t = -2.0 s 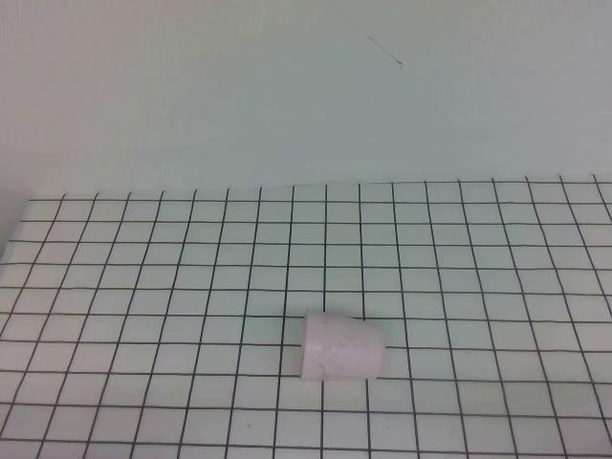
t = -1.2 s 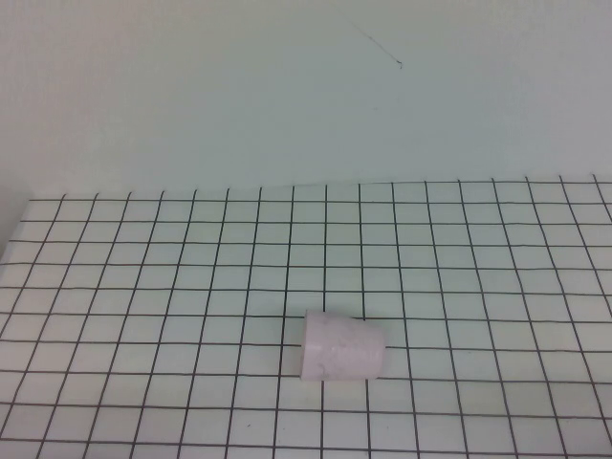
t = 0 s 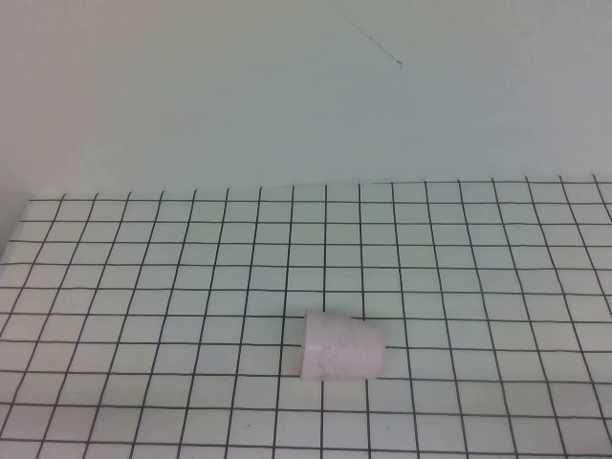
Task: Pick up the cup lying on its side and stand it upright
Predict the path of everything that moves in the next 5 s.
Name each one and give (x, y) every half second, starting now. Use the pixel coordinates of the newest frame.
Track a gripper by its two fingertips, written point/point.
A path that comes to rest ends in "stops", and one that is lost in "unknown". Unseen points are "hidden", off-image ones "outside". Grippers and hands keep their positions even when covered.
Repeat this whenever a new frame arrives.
pink cup: (342, 347) (342, 347) (342, 347) (342, 347) (342, 347) (342, 347) (342, 347) (343, 345) (382, 337) (464, 352) (490, 389)
robot's left gripper: outside outside outside outside outside (142, 330)/(156, 327) (250, 300)/(277, 287) (327, 291)/(334, 287) (369, 293)/(369, 293) (454, 331)/(454, 332) (455, 348)/(455, 348)
robot's right gripper: outside outside outside outside outside outside outside outside outside outside (599, 327)/outside

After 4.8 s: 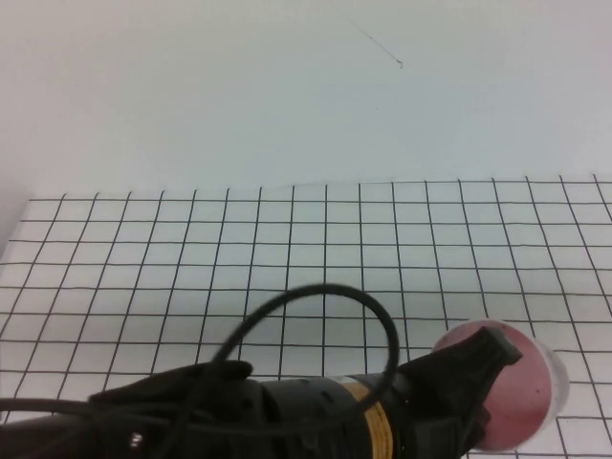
pink cup: (501, 384) (472, 395) (460, 395) (473, 386) (498, 306) (480, 255) (433, 295) stops
robot's left gripper: (469, 339)/(469, 339) (451, 355)/(451, 356) (444, 363)/(444, 363) (464, 347)/(455, 362) (471, 257)/(501, 313) (293, 285)/(293, 285) (190, 322)/(190, 322) (178, 320)/(178, 320) (157, 312)/(157, 312) stops
robot's right gripper: outside (537, 327)/(563, 302) (449, 328)/(476, 299) (463, 314)/(463, 313) (534, 212)/(536, 210) (470, 203)/(471, 203) (451, 236)/(452, 236) (435, 237)/(459, 234) (517, 102)/(548, 94) outside outside

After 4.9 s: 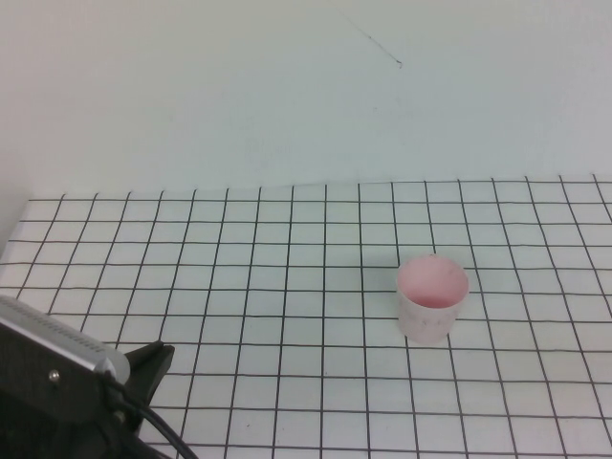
robot's left gripper: (157, 312)/(157, 312) (158, 318)/(158, 319) (134, 352)/(134, 352) outside outside outside outside outside stops

